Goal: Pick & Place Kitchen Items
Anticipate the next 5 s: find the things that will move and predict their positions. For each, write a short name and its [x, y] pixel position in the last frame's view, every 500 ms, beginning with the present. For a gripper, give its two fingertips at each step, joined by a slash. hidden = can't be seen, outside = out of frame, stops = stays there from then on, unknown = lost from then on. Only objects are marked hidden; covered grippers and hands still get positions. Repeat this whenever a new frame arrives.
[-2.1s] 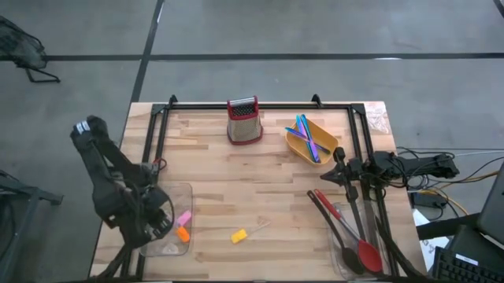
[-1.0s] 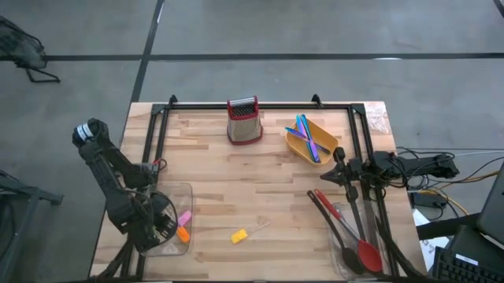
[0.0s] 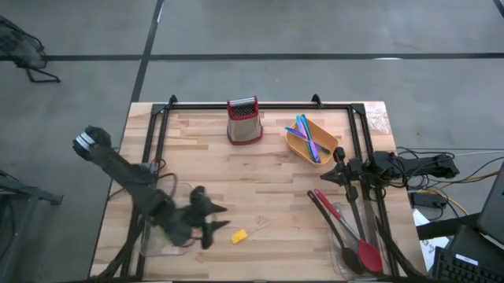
yellow silicone brush with clear handle: [249, 232] [249, 232] [249, 232] [249, 232] [249, 232] [247, 233] hidden [176, 210] [173, 211] [170, 213] [167, 214]
robot's left gripper: [227, 210]/[230, 221] [240, 224]/[243, 235] [242, 230]/[244, 241] [241, 232]/[242, 237] [244, 235]/[244, 235] [244, 231]/[244, 231] [222, 219]/[222, 219] [175, 211]/[175, 211] [153, 218]/[153, 218] [155, 218]/[158, 220] [190, 198]/[193, 201]

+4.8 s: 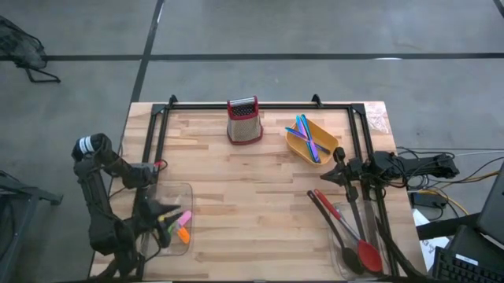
robot's left gripper: [179, 207]/[183, 213] [226, 200]/[226, 200] [238, 164]/[238, 164] [207, 154]/[207, 154] [201, 159]/[201, 160] stops

